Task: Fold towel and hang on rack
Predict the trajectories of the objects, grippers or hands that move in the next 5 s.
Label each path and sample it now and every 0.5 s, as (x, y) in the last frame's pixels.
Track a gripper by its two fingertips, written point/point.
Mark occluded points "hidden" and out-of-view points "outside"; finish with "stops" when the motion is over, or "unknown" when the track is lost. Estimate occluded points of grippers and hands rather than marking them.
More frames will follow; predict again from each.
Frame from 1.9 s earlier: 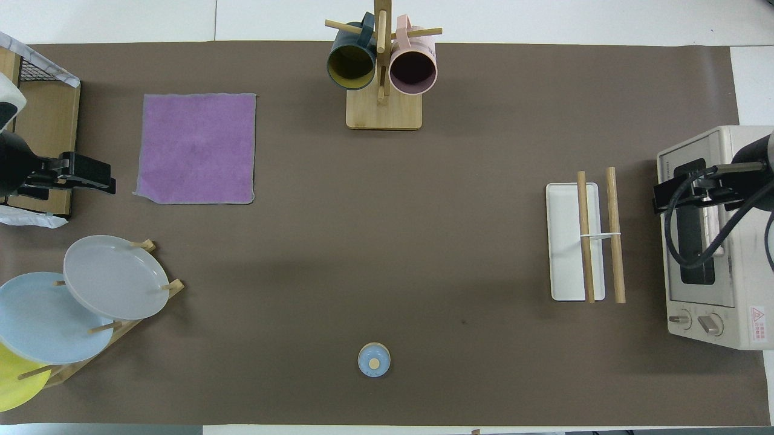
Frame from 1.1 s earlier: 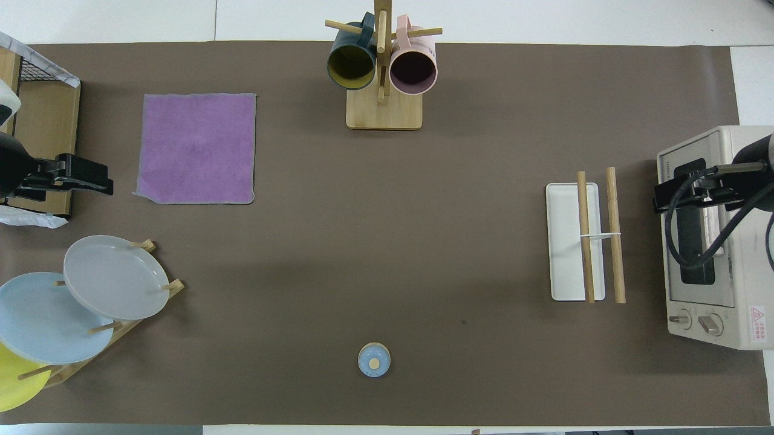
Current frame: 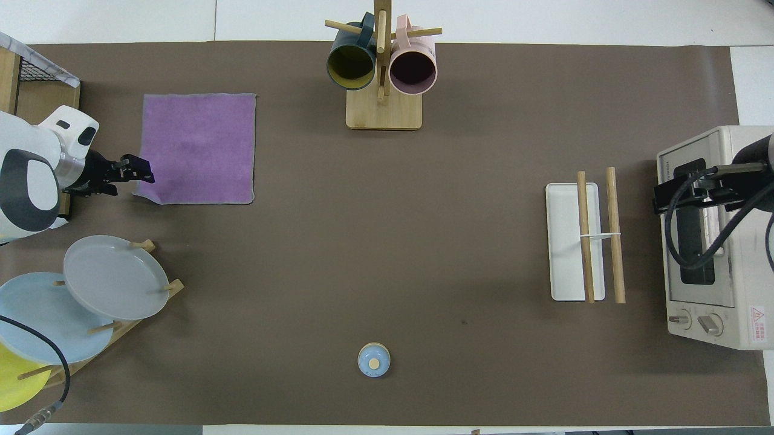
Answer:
purple and grey towel: (197, 149) (197, 149) (197, 149) (197, 149) (197, 149) (215, 145) (229, 151) stops
robot's left gripper: (149, 177)/(115, 189) (150, 179)/(126, 189) (150, 182)/(131, 189) (143, 186)/(142, 186) (142, 181)/(141, 181) (188, 163)/(188, 163) (242, 192)/(231, 191) (207, 179)/(166, 180) (207, 172)/(172, 179) (220, 173)/(187, 178) (226, 172)/(195, 176)

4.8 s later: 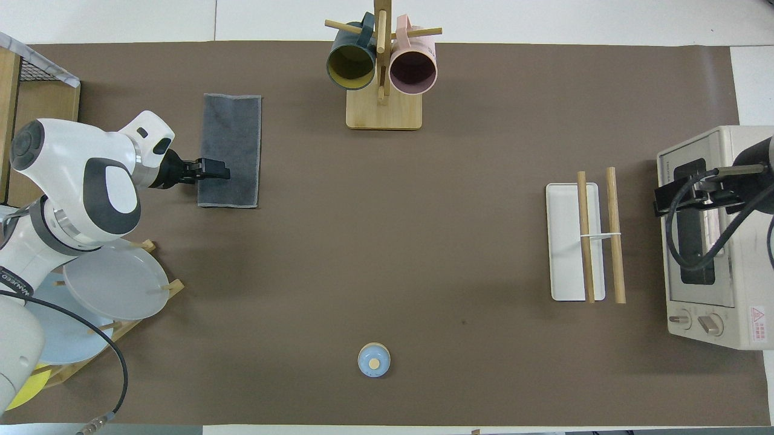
purple and grey towel: (230, 151) (230, 151) (230, 151) (230, 149) (228, 146) (244, 145) (282, 155) (318, 167) (343, 172) stops
robot's left gripper: (226, 172)/(194, 177) (225, 166)/(196, 170) (220, 167)/(206, 169) (216, 169)/(213, 169) (214, 153)/(211, 154) (226, 136)/(224, 139) (269, 137)/(269, 142) (303, 141)/(304, 146) (343, 153)/(344, 158) stops
robot's right gripper: (728, 207)/(660, 210) (729, 208)/(661, 211) (729, 208)/(661, 211) (728, 208)/(660, 211) (720, 215)/(653, 218) (695, 228)/(633, 226) (626, 239)/(579, 203) (491, 233)/(474, 168) (411, 221)/(407, 153) (378, 211)/(376, 148) (373, 190)/(373, 149)

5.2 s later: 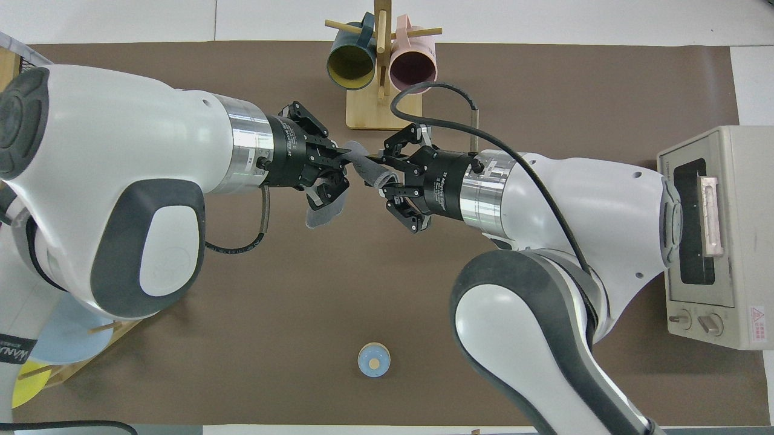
purple and grey towel: (345, 180) (360, 174) (370, 193) (422, 225) (455, 220) (485, 226) (570, 225) (602, 218) (601, 221) (602, 223) (595, 225)
robot's left gripper: (344, 155)/(346, 160) (354, 161)/(355, 166) (346, 146)/(358, 189) (311, 138)/(319, 199) (217, 132)/(207, 190) (126, 146)/(98, 191) (93, 169)/(38, 189) (90, 191)/(27, 201) (96, 191)/(33, 200) stops
robot's right gripper: (372, 183)/(371, 157) (371, 171)/(371, 170) (369, 184)/(368, 183) (424, 207)/(423, 206) (475, 213)/(474, 213) (556, 213)/(555, 213) (616, 210)/(614, 210) (651, 211)/(649, 211) (655, 217)/(654, 217) (660, 222)/(657, 222) (679, 219)/(644, 224)

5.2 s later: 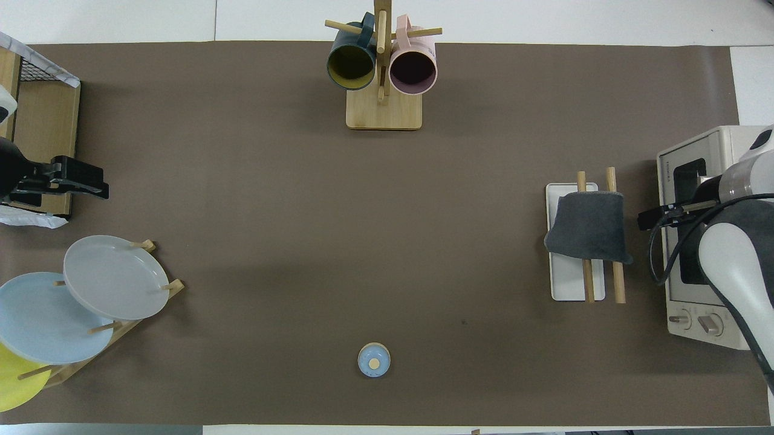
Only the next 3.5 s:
robot's right gripper: (692, 216)/(644, 224) (733, 207)/(674, 218) (751, 219)/(686, 228) (752, 201)/(685, 208) (753, 194)/(685, 200) stops

